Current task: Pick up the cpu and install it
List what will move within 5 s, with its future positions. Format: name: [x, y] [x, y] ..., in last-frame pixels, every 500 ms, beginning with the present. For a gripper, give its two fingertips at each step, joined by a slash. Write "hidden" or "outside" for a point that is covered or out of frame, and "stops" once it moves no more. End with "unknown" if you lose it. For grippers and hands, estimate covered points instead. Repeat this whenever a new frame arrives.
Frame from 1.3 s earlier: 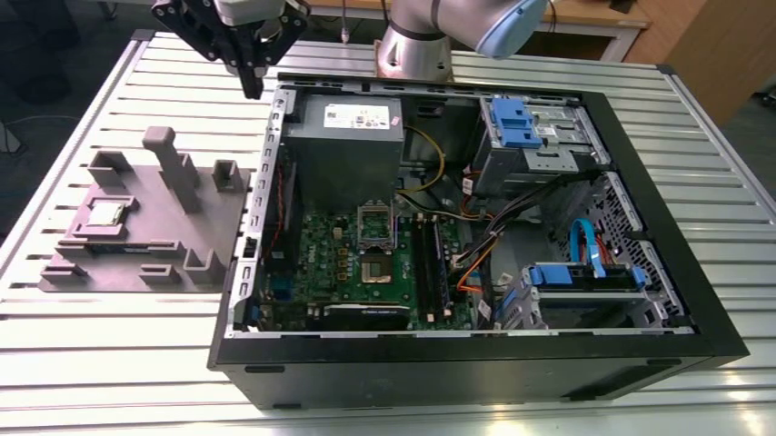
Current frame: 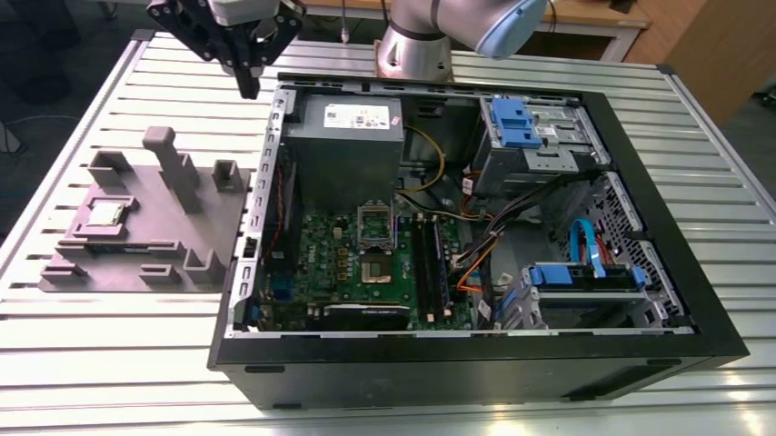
gripper: [251, 95]/[251, 95] [250, 95]/[249, 95] [248, 95]/[248, 95] [247, 95]/[247, 95] [245, 95]/[245, 95] [243, 95]/[243, 95] [241, 95]/[240, 95] [239, 95]/[239, 95] stops

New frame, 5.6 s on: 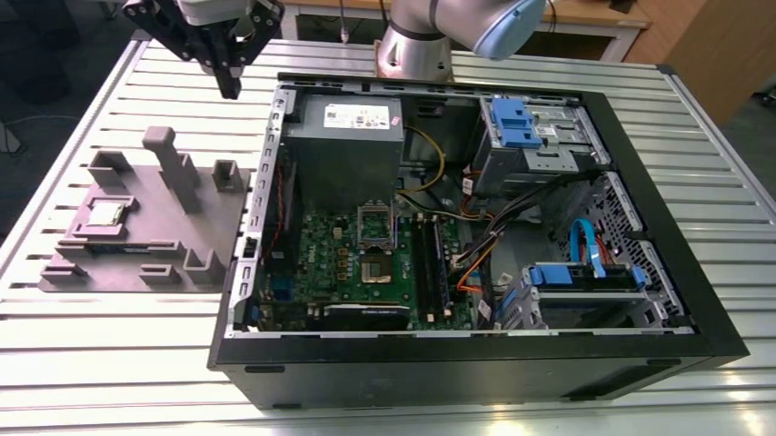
gripper: [232, 95]/[231, 95] [230, 95]/[230, 95] [227, 95]/[227, 95] [225, 95]/[225, 95] [223, 95]/[223, 95] [220, 95]/[220, 95] [218, 95]/[218, 95] [217, 95]/[216, 95] [214, 95]/[214, 95] stops

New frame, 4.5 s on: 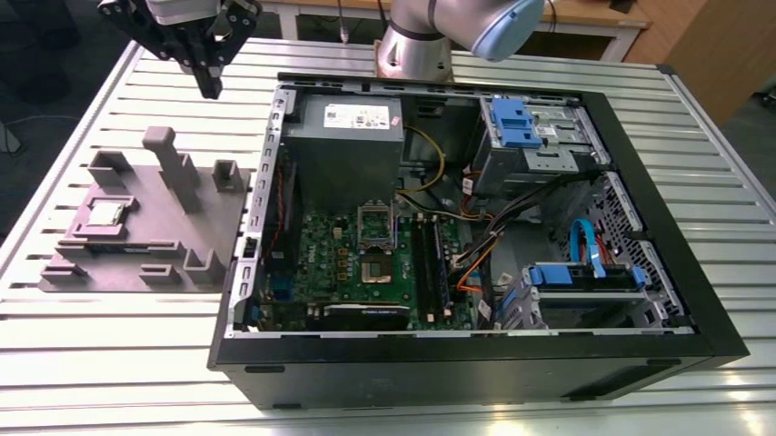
gripper: [212, 95]/[212, 95] [210, 95]/[210, 95] [208, 95]/[208, 95] [208, 95]/[207, 95] [206, 95]/[206, 95] [205, 95]/[205, 95] [204, 95]/[204, 95] [202, 95]/[202, 95] [201, 95]/[201, 95] [195, 96]/[195, 96] [194, 97]/[193, 97]

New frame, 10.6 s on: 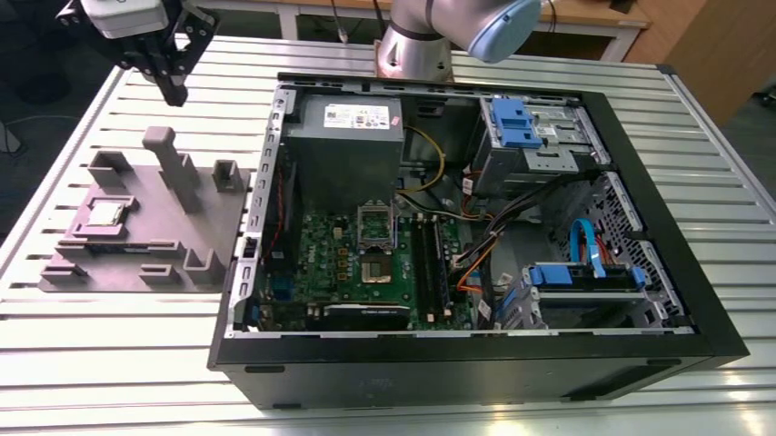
gripper: [177, 103]/[177, 103] [176, 103]/[175, 103] [175, 103]/[174, 103] [173, 104]/[172, 104] [171, 104]/[170, 104] [169, 104]/[169, 104] [168, 104]/[168, 104] [166, 104]/[166, 104] [165, 104]/[164, 104] [161, 104]/[161, 104] [156, 104]/[156, 104]

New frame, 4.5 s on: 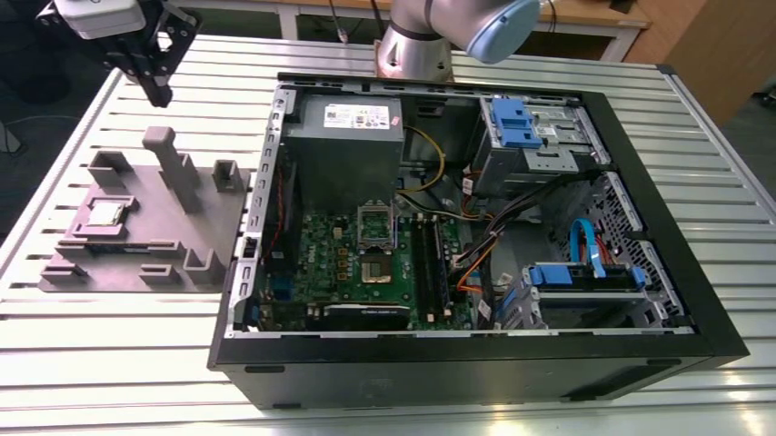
gripper: [161, 104]/[161, 104] [156, 104]/[156, 104] [151, 104]/[151, 104] [148, 104]/[148, 104] [145, 104]/[145, 104] [144, 104]/[144, 104] [143, 104]/[142, 104] stops

